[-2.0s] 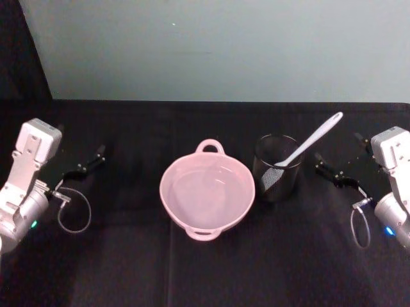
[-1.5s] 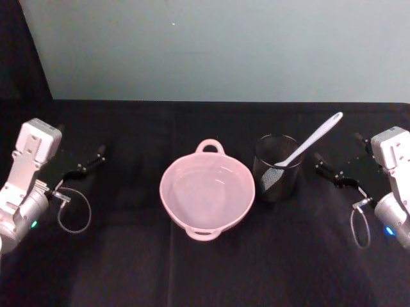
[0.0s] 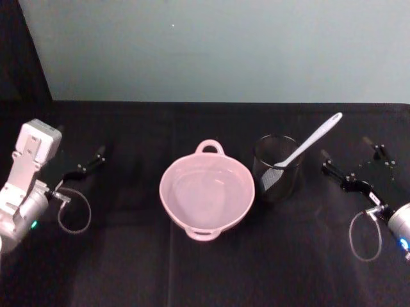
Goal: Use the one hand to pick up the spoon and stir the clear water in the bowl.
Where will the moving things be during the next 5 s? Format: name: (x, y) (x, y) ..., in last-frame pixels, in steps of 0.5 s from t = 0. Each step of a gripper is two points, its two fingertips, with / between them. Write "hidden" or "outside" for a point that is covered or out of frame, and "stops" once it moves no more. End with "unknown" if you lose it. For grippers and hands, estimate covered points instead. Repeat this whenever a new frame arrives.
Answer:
white silicone spatula: (299, 152) (299, 152) (299, 152) (299, 152) (299, 152) (298, 152) (298, 150) (300, 139) (303, 115) (266, 104) (213, 151)
robot's right gripper: (322, 155)/(361, 142) (313, 141)/(347, 142) (304, 129)/(334, 137) (299, 122)/(330, 131) (301, 122)/(327, 130) (309, 125)/(320, 128) (313, 127)/(317, 128) (310, 111)/(315, 110) (309, 82)/(314, 80) (265, 63)/(270, 60) (203, 127)/(207, 123)

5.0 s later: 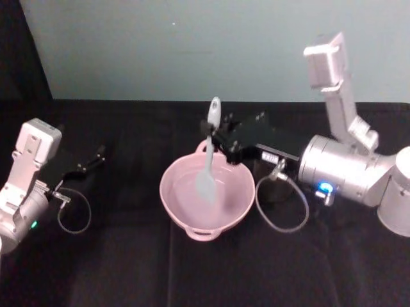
white silicone spatula: (209, 154) (209, 167) (200, 162) (207, 147) (216, 153) (201, 163) (196, 158) (217, 148) (215, 157) (200, 164) (202, 149)
robot's right gripper: (203, 129)/(207, 125) (207, 143)/(211, 139) (186, 143)/(190, 139) (202, 120)/(206, 117) (215, 129)/(219, 125) (186, 150)/(190, 146) (187, 124)/(191, 121) (212, 117)/(217, 114) (214, 134)/(218, 131) (191, 142)/(196, 139) (197, 123)/(201, 120)

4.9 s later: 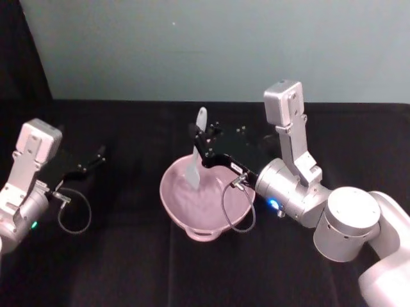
white silicone spatula: (196, 151) (220, 144) (218, 163) (196, 168) (202, 152) (218, 157) (210, 166) (195, 163) (201, 158) (217, 158) (208, 163)
robot's right gripper: (191, 128)/(196, 125) (216, 121)/(221, 118) (214, 142)/(219, 139) (186, 147)/(190, 143) (198, 125)/(203, 122) (221, 127)/(226, 124) (205, 144)/(209, 140) (184, 142)/(189, 138) (198, 124)/(202, 121) (220, 126)/(224, 123) (206, 148)/(210, 145)

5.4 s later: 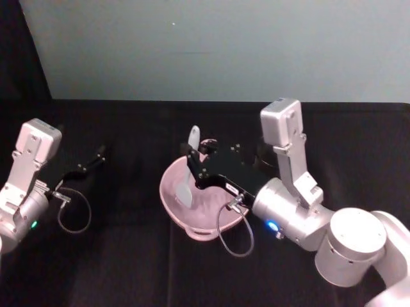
white silicone spatula: (188, 169) (199, 150) (222, 150) (202, 160) (188, 160) (210, 141) (227, 152) (209, 168) (196, 167) (213, 145) (229, 156)
robot's right gripper: (183, 147)/(188, 143) (193, 128)/(198, 125) (217, 128)/(222, 125) (199, 150)/(204, 147) (183, 137)/(188, 134) (209, 114)/(214, 112) (227, 124)/(232, 122) (204, 148)/(209, 145) (184, 145)/(189, 142) (211, 119)/(216, 117) (226, 131)/(231, 129)

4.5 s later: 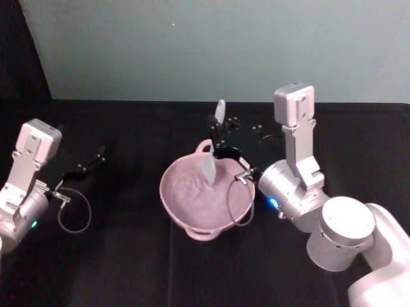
white silicone spatula: (213, 145) (229, 156) (203, 174) (191, 161) (218, 149) (217, 170) (218, 166) (232, 149) (266, 126) (305, 113) (317, 118)
robot's right gripper: (211, 119)/(216, 117) (226, 131)/(231, 129) (198, 149)/(203, 146) (187, 135)/(192, 133) (215, 124)/(220, 122) (215, 144)/(220, 141) (204, 146)/(209, 143) (239, 117)/(244, 116) (286, 85)/(291, 85) (333, 77)/(337, 79) (340, 89)/(344, 91)

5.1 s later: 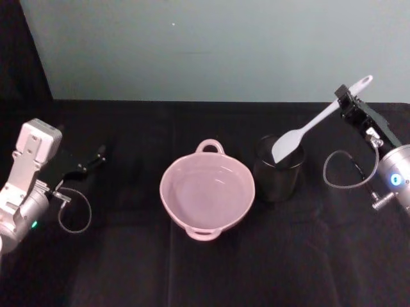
white silicone spatula: (318, 120) (307, 136) (304, 146) (302, 152) (299, 152) (295, 152) (295, 152) (297, 153) stops
robot's right gripper: (339, 92)/(343, 94) (328, 108)/(331, 110) (323, 122)/(327, 124) (322, 127)/(325, 129) (317, 126)/(321, 128) (310, 126)/(314, 128) (311, 128)/(315, 129) (314, 128)/(318, 130) (314, 128)/(318, 130) (307, 124)/(323, 131) (305, 123)/(338, 133)

